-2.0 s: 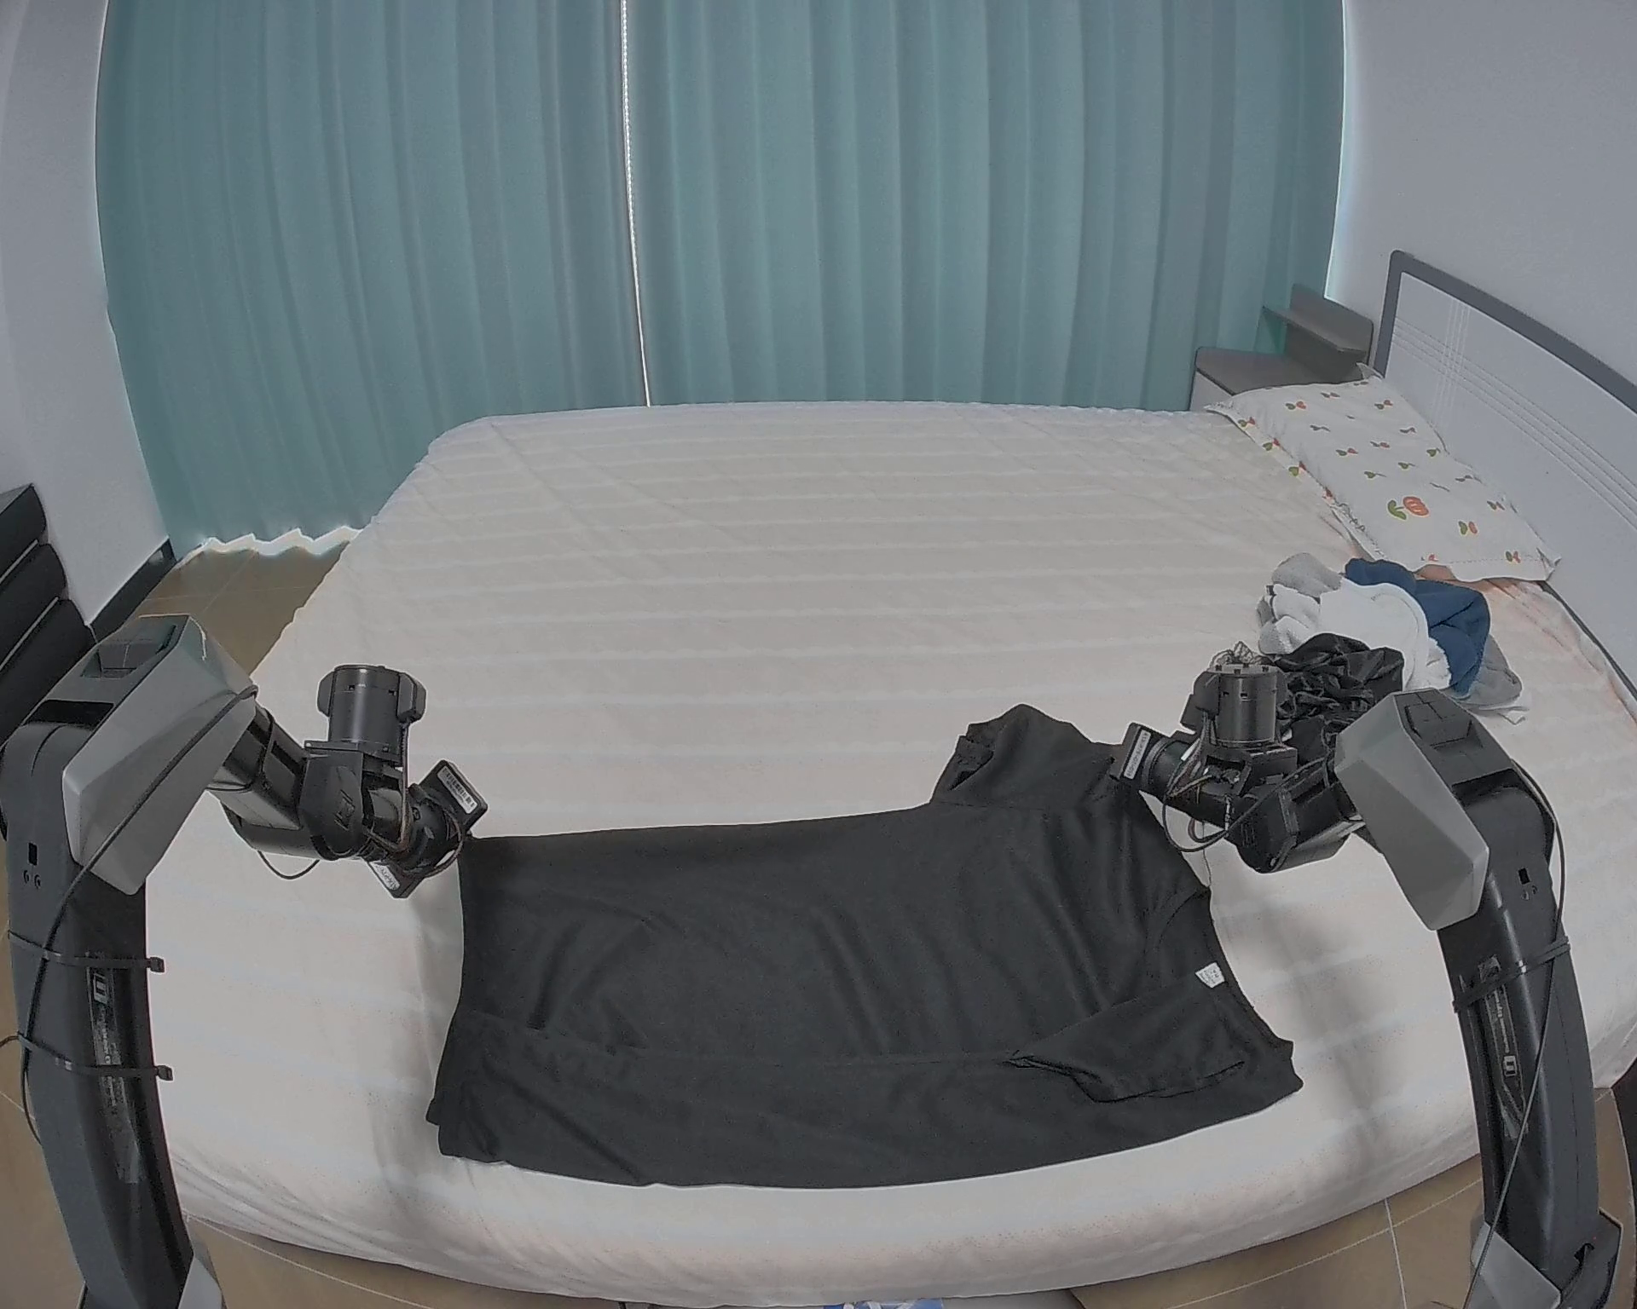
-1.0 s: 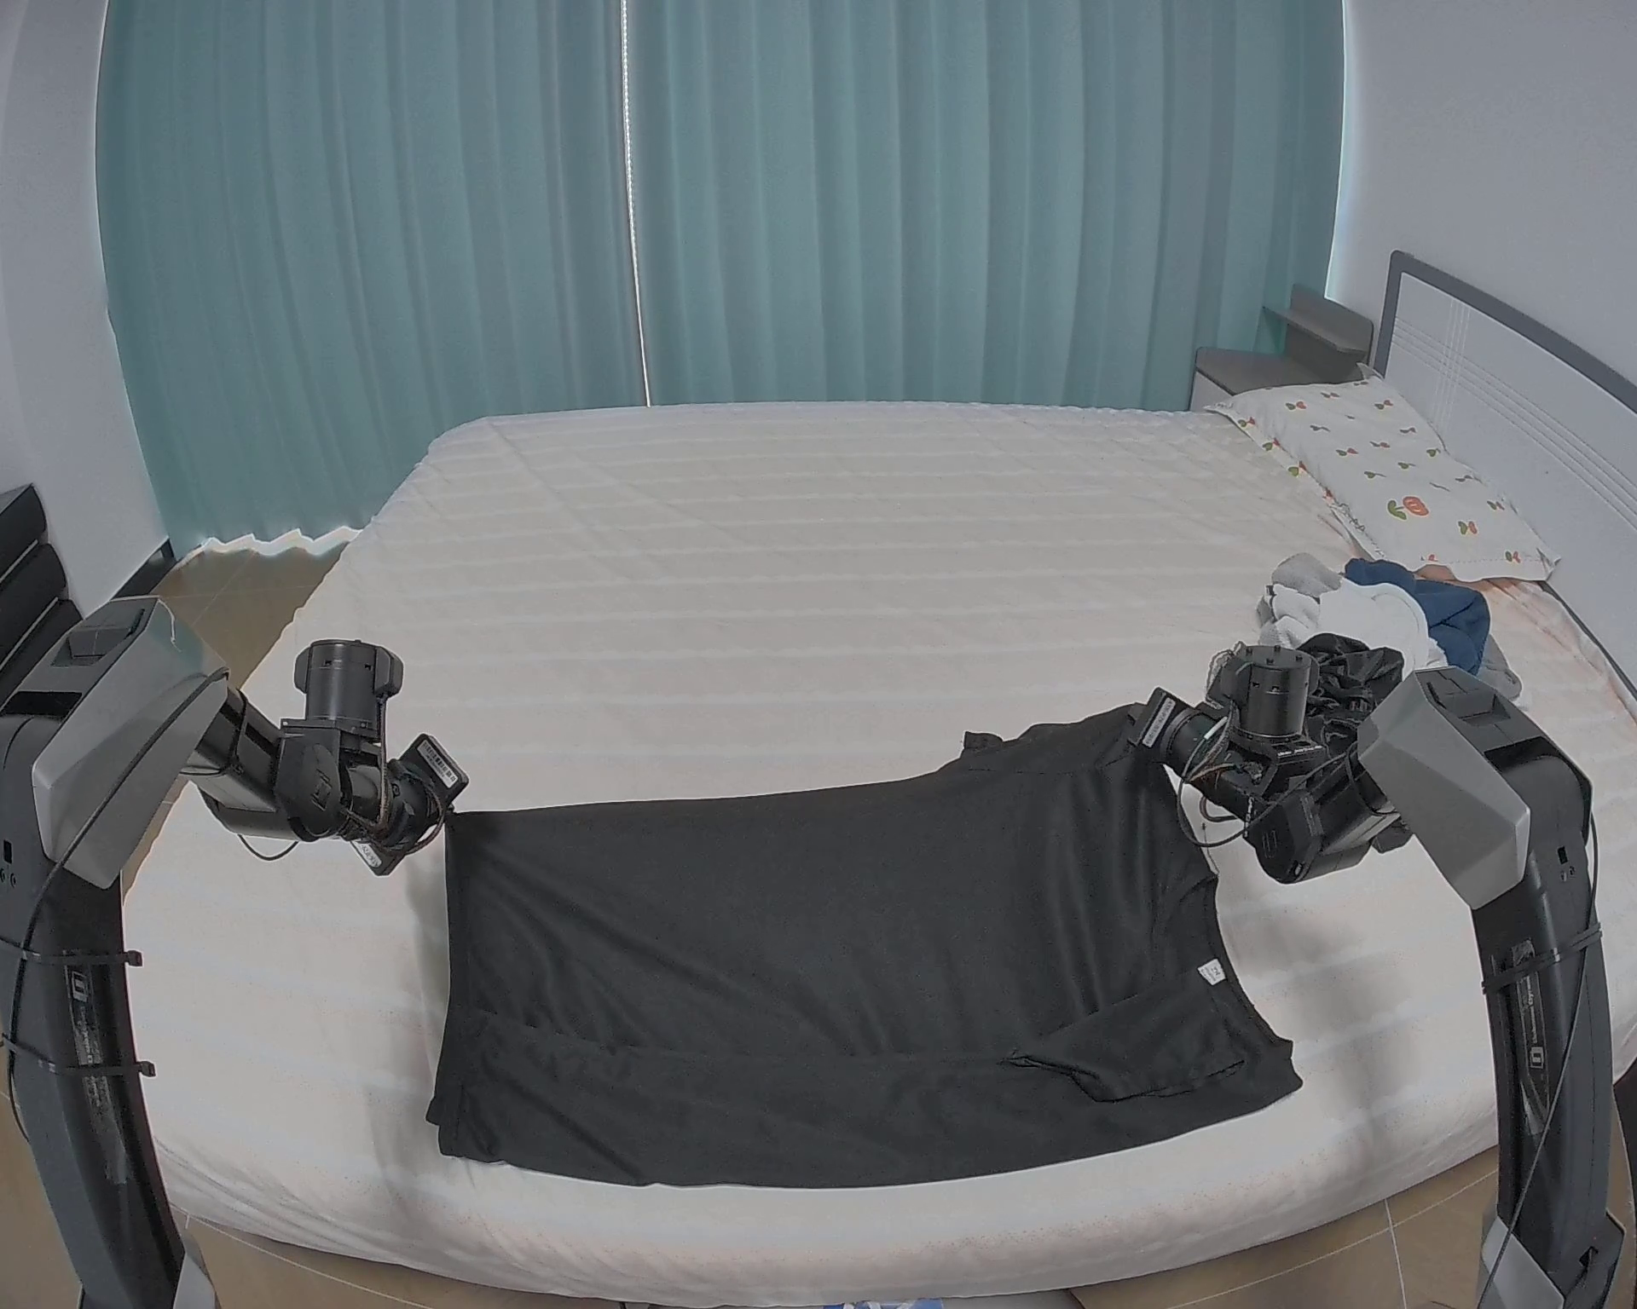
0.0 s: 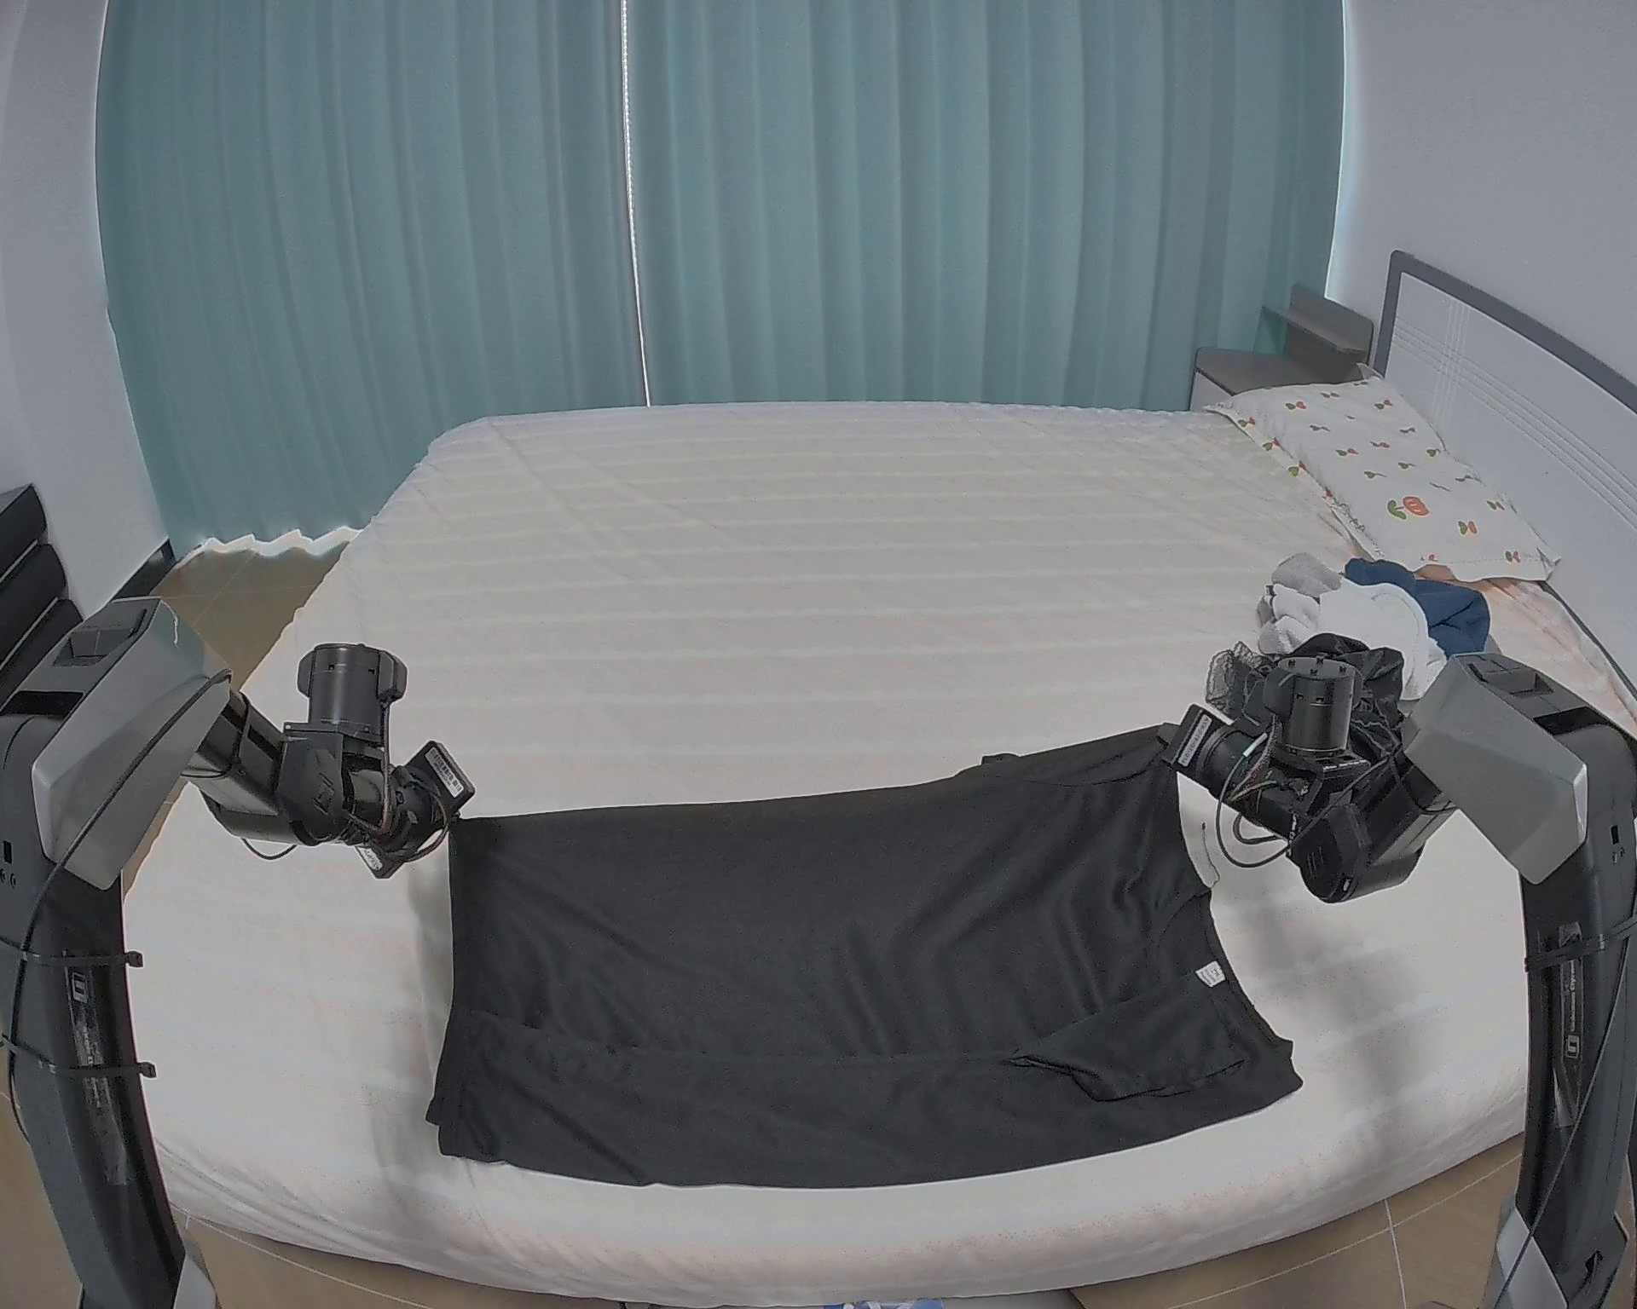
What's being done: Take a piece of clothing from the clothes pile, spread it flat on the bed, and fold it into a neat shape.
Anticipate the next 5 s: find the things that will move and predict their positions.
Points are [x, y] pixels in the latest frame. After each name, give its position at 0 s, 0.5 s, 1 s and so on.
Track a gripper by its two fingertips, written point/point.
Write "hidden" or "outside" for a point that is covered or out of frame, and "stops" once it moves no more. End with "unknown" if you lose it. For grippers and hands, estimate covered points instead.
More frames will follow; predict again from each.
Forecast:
black T-shirt: [862, 964] [862, 969] [862, 982] [860, 999] [859, 1014] [858, 1023] [857, 1032] stops
robot's left gripper: [451, 818]/[455, 814] [451, 820]/[455, 816] [450, 844]/[454, 840] [445, 875]/[449, 872] [437, 921]/[442, 918] [428, 967]/[433, 965] [430, 1002]/[435, 1001] [435, 1036]/[441, 1035] [439, 1041]/[444, 1040] [409, 1048]/[489, 1036] [374, 1046]/[470, 1021]
robot's right gripper: [1173, 723]/[1176, 725] [1176, 744]/[1180, 747] [1181, 767]/[1184, 770] [1190, 805]/[1193, 808] [1198, 863]/[1202, 865] [1212, 906]/[1216, 908] [1218, 937]/[1222, 938] [1218, 965]/[1222, 965] [1217, 986]/[1221, 986] [1196, 988]/[1228, 988] [1212, 904]/[1279, 929]

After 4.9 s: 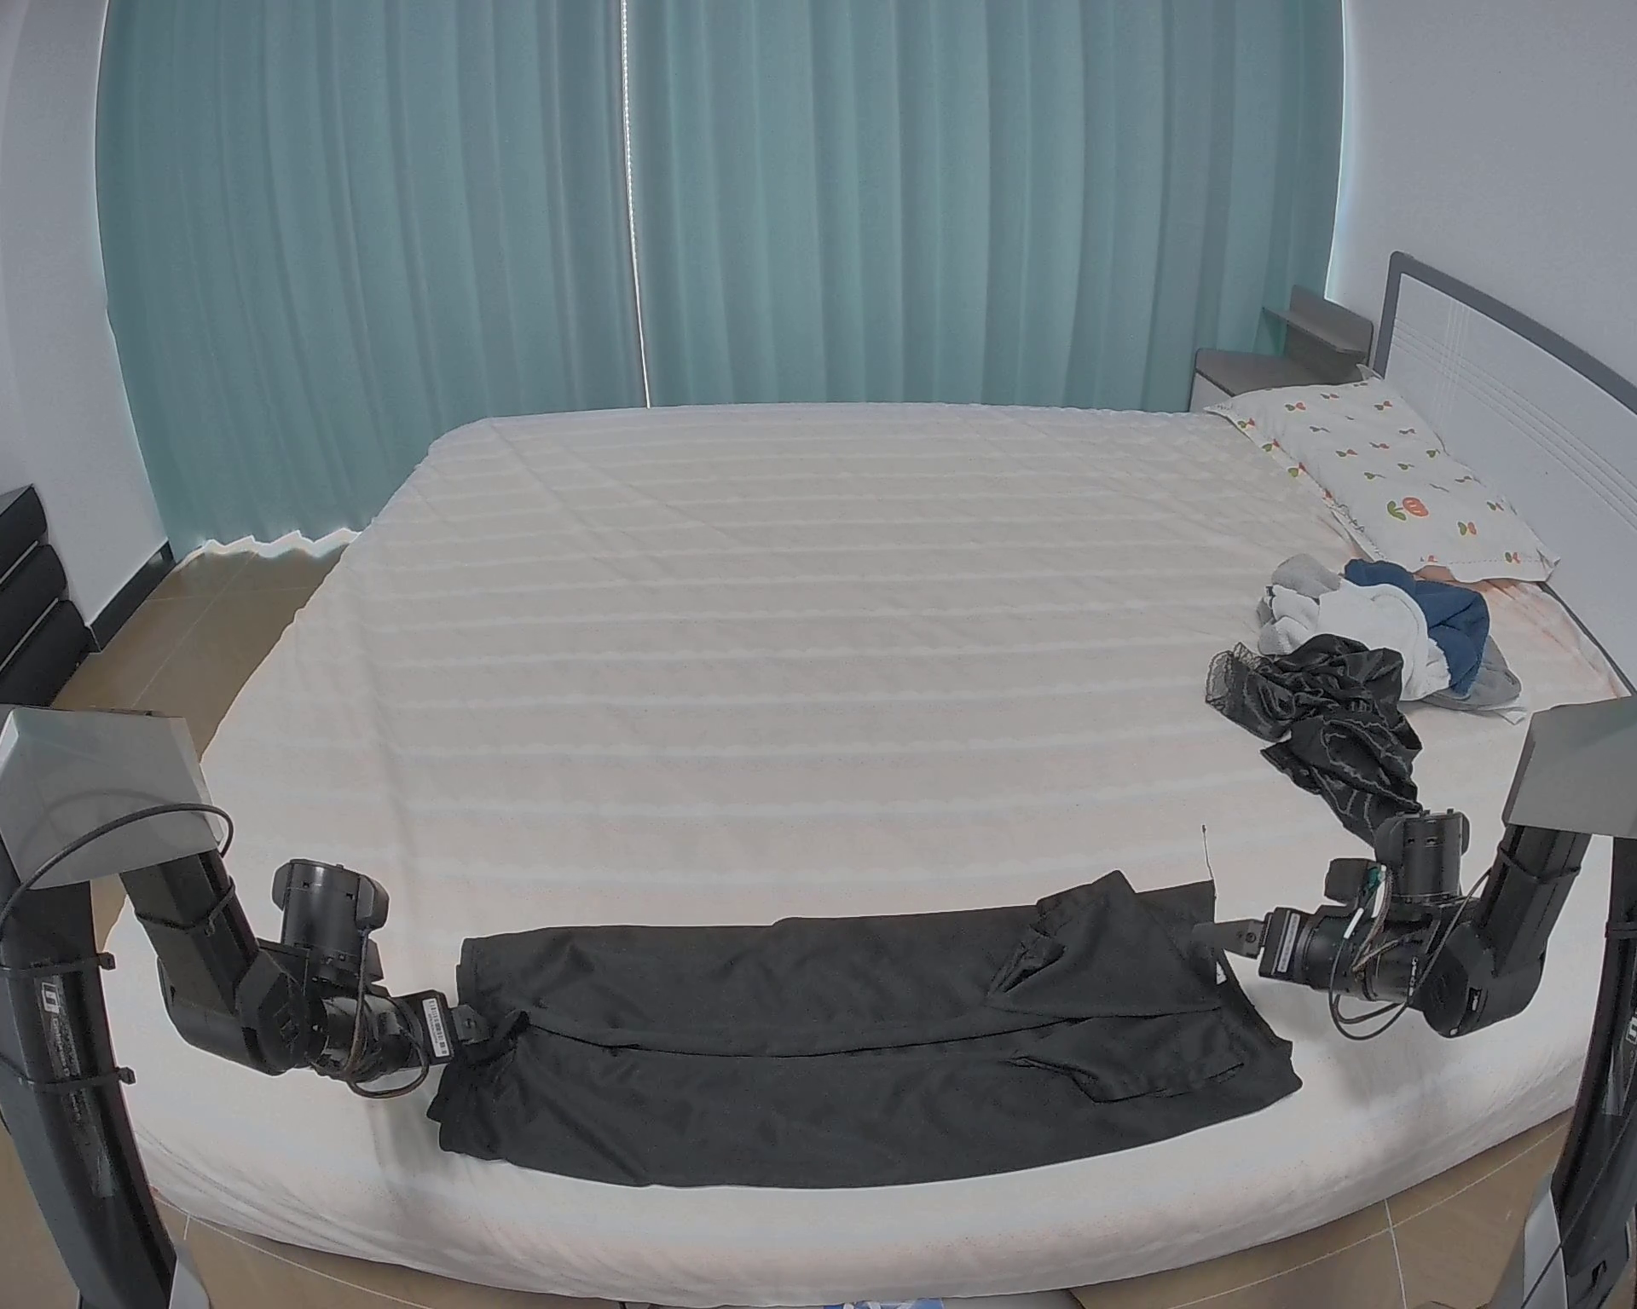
robot's left gripper: [385, 1049]/[484, 1030] [362, 995]/[436, 926] [408, 981]/[471, 900] [408, 986]/[471, 906] [408, 997]/[472, 917] [408, 998]/[472, 919] [407, 1002]/[472, 923] [407, 1005]/[472, 927] [407, 1007]/[472, 928] stops
robot's right gripper: [1202, 925]/[1272, 943] [1170, 864]/[1236, 895] [1110, 909]/[1181, 934] [1145, 942]/[1149, 944] [1172, 958]/[1175, 959] [1142, 889]/[1212, 915] [1025, 901]/[1099, 939] [989, 914]/[1067, 949] [962, 843]/[1035, 889] [979, 868]/[1057, 913] [1038, 867]/[1117, 913]

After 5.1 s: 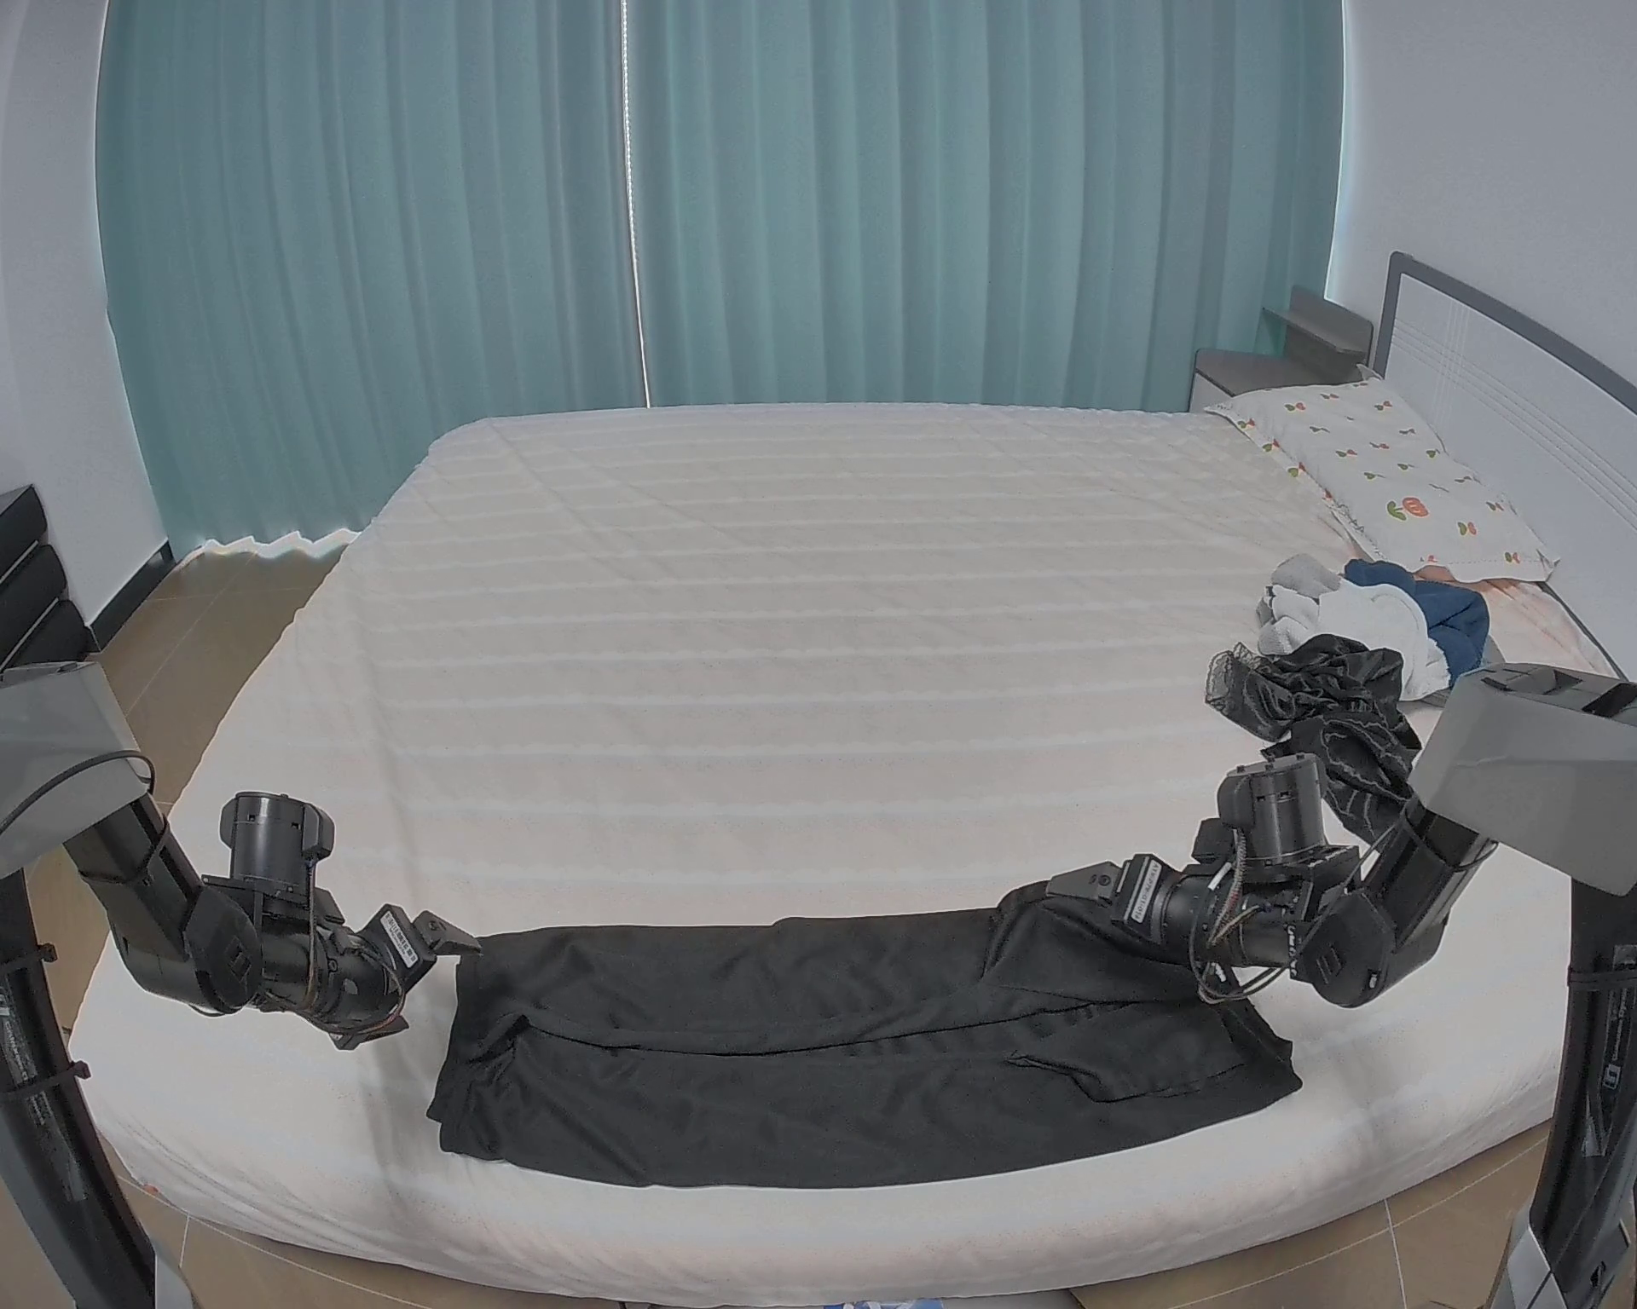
black T-shirt: [857, 1043] [857, 1043] [857, 1022] [857, 1002] [857, 989] [857, 988] [857, 987] [857, 987] [857, 987] [857, 985] [855, 970]
robot's left gripper: [408, 1019]/[479, 948] [450, 1052]/[527, 976] [477, 1052]/[556, 969] [503, 1030]/[580, 943] [504, 1021]/[581, 937] [505, 969]/[509, 964] [498, 942]/[502, 937] [503, 927]/[508, 922] [503, 921]/[507, 916] [503, 914]/[507, 909] [489, 829]/[494, 824]
robot's right gripper: [1057, 878]/[1135, 925] [1132, 900]/[1197, 967] [1128, 914]/[1188, 994] [1124, 927]/[1184, 1005] [1121, 923]/[1179, 999] [1115, 934]/[1174, 1009] [1098, 912]/[1151, 997] [1099, 877]/[1145, 967] [1106, 883]/[1160, 965] [1134, 919]/[1137, 924] [1153, 833]/[1156, 837]

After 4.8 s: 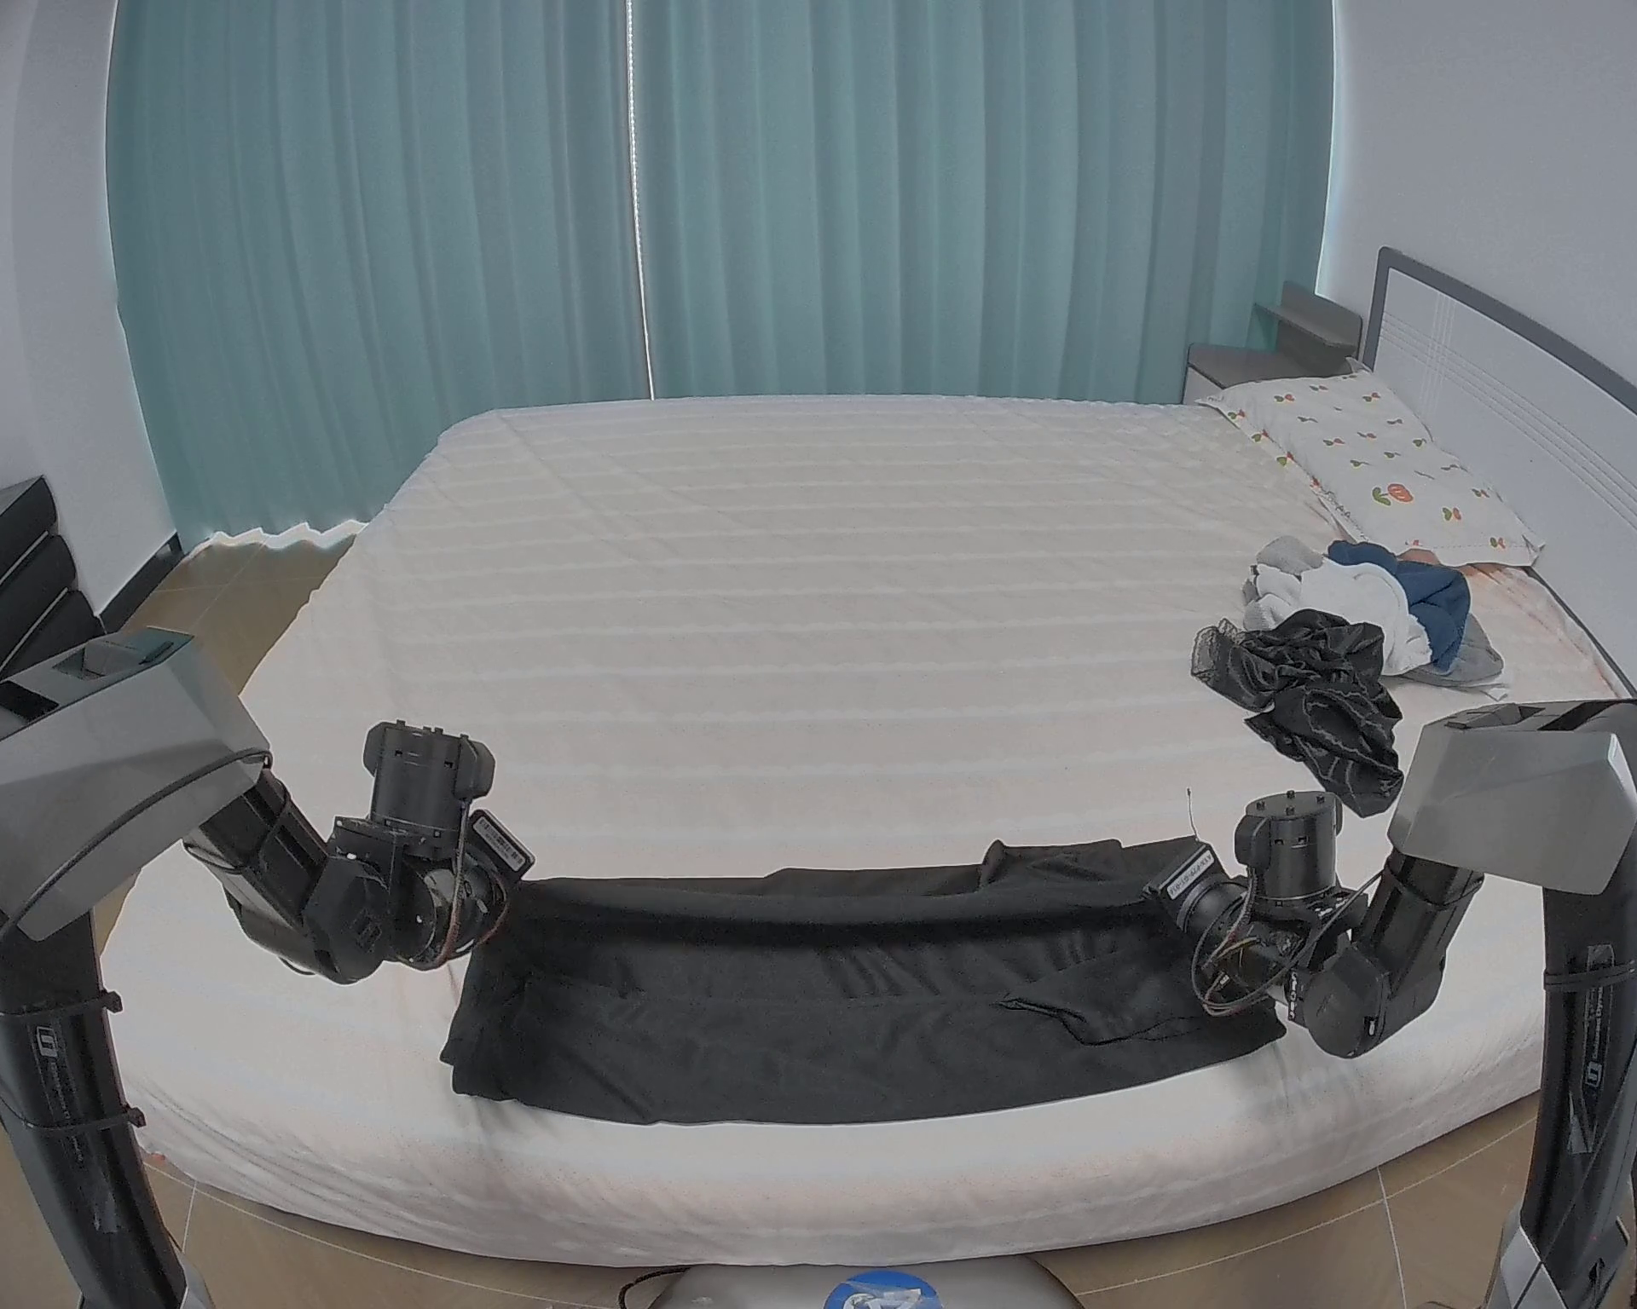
robot's left gripper: [492, 880]/[496, 875] [494, 771]/[498, 766] [487, 873]/[492, 870] [498, 945]/[504, 943] [454, 996]/[555, 963] [403, 955]/[501, 905] [461, 947]/[542, 877] [448, 921]/[519, 848] [465, 881]/[541, 821] [473, 908]/[550, 852] [479, 888]/[484, 884]
robot's right gripper: [1153, 881]/[1155, 886] [1147, 756]/[1150, 761] [1168, 831]/[1171, 835] [1170, 908]/[1174, 911] [1152, 920]/[1176, 943] [1181, 860]/[1241, 937] [1192, 853]/[1242, 937] [1186, 868]/[1237, 951] [1184, 875]/[1233, 958] stops

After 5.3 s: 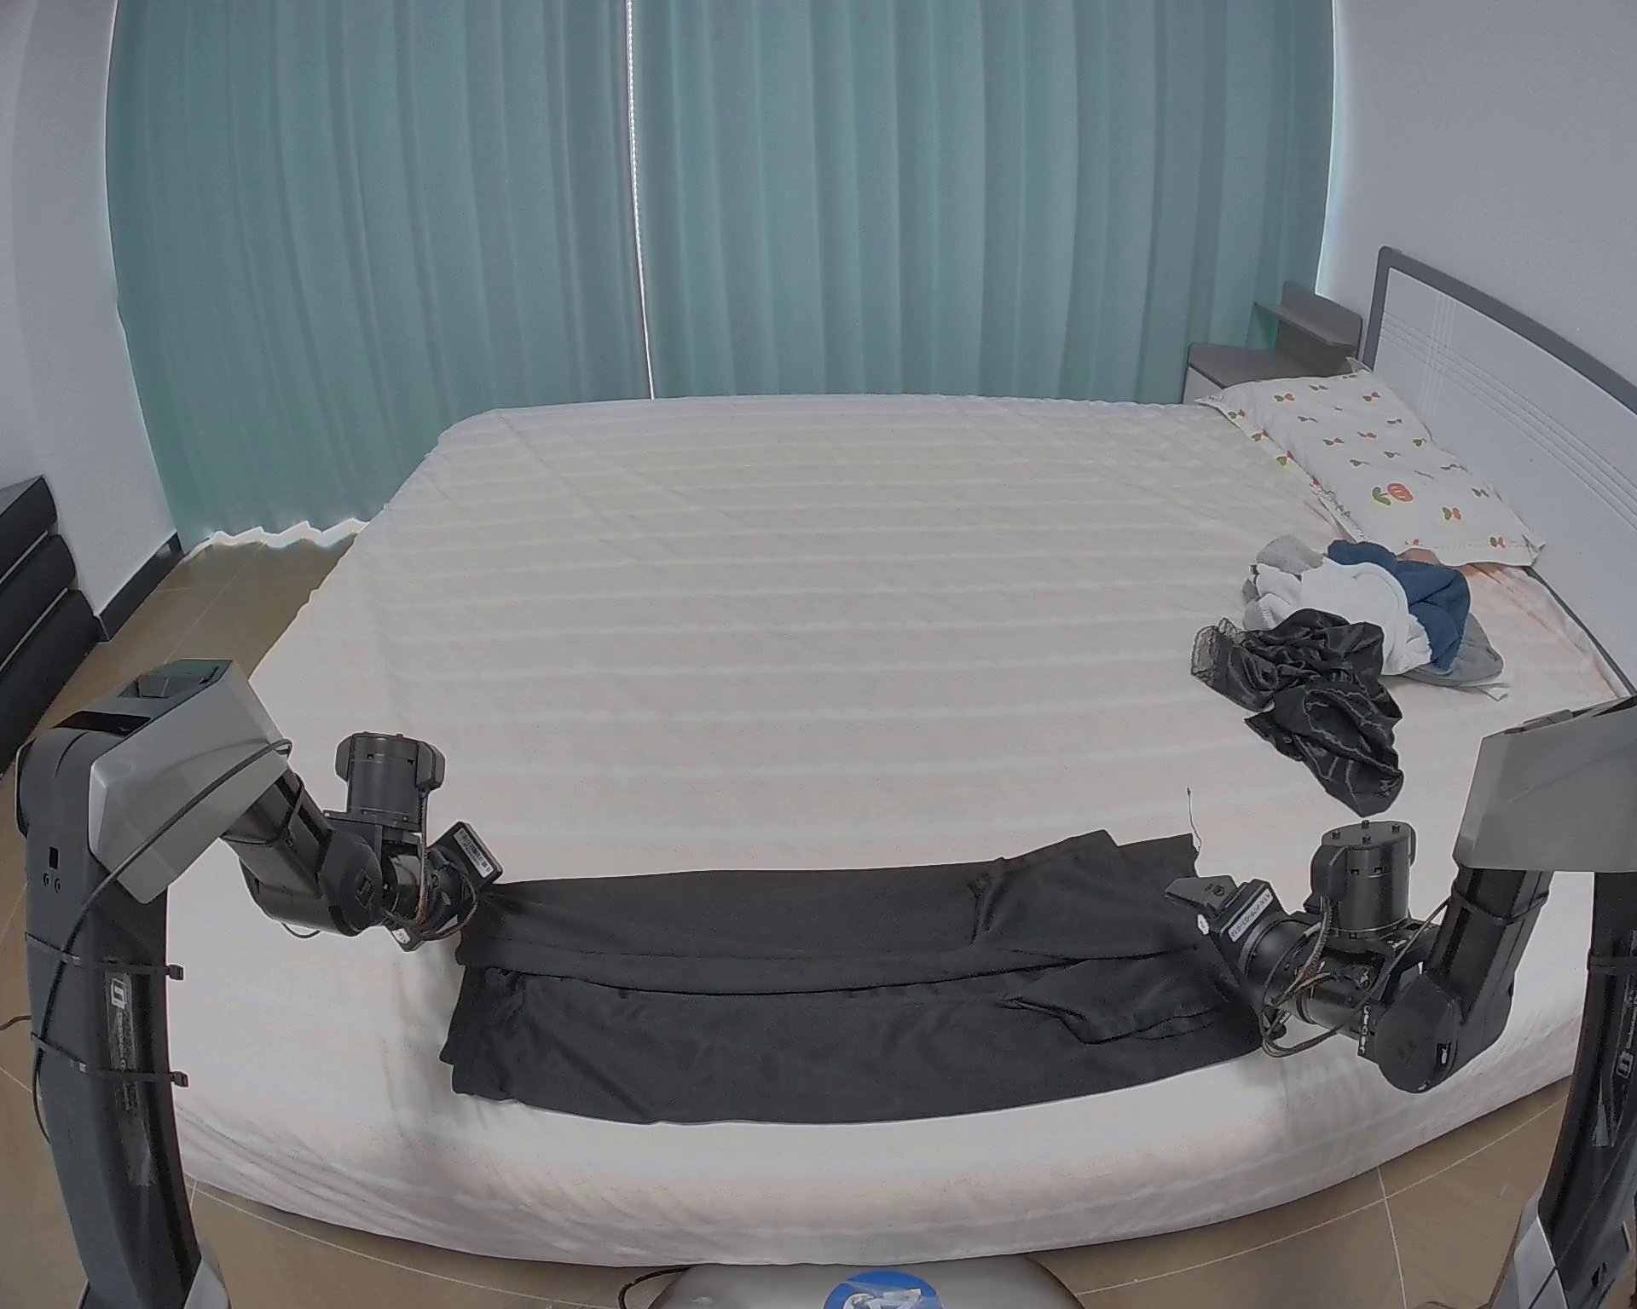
robot's left gripper: [471, 889]/[475, 885] [433, 918]/[506, 855] [409, 957]/[496, 902] [429, 1038]/[521, 996] [465, 1044]/[470, 1042] [449, 1061]/[454, 1059] [400, 1052]/[490, 1009] [441, 988]/[533, 942] [475, 997]/[545, 965] [482, 996]/[488, 994] [467, 992]/[473, 989]

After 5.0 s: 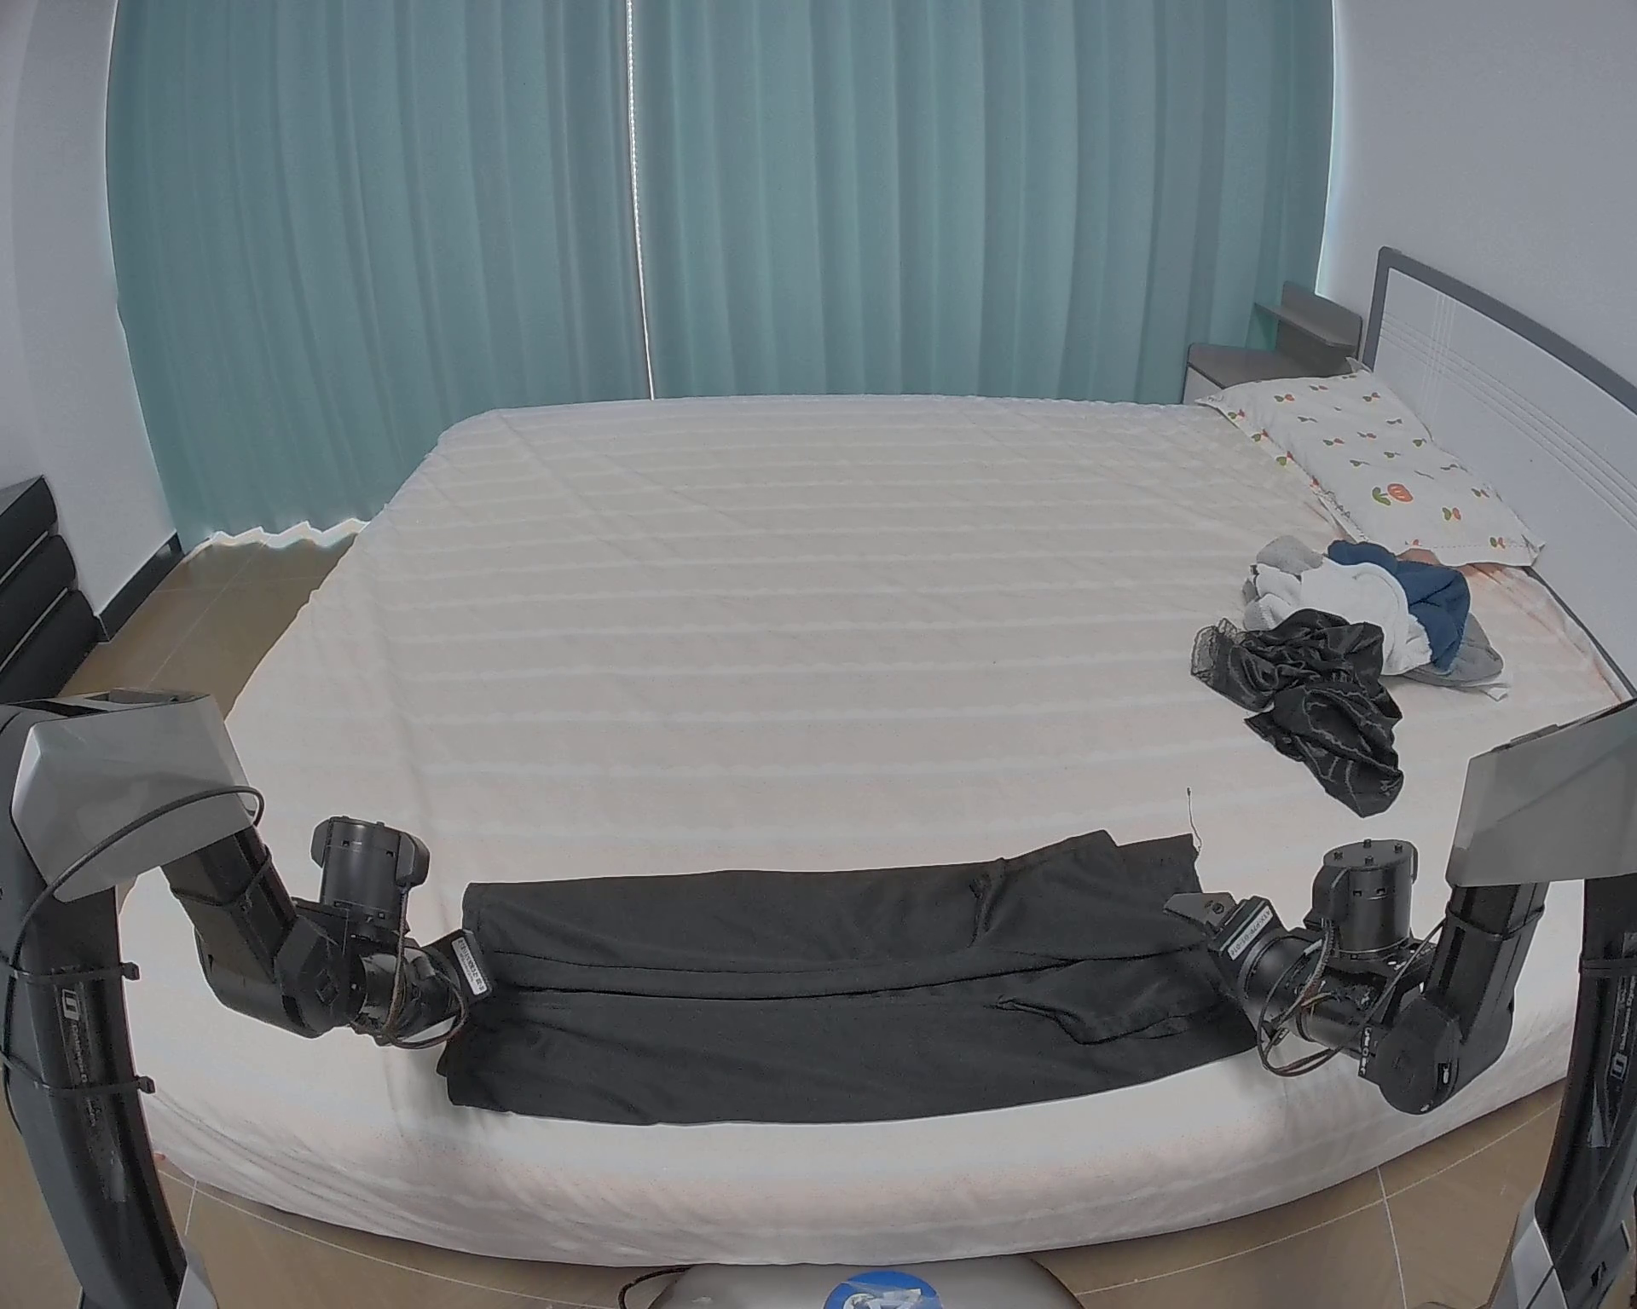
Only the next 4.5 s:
robot's left gripper: [467, 992]/[473, 989] [426, 1001]/[511, 946] [438, 992]/[513, 925] stops
robot's right gripper: [1176, 899]/[1226, 978] [1207, 877]/[1252, 959] [1153, 958]/[1210, 1032] [1150, 949]/[1205, 1024] [1161, 984]/[1170, 995] [1168, 983]/[1171, 987] [1179, 964]/[1181, 968] [1186, 1001]/[1190, 1005] [1149, 1007]/[1221, 1066] [1179, 917]/[1237, 987]

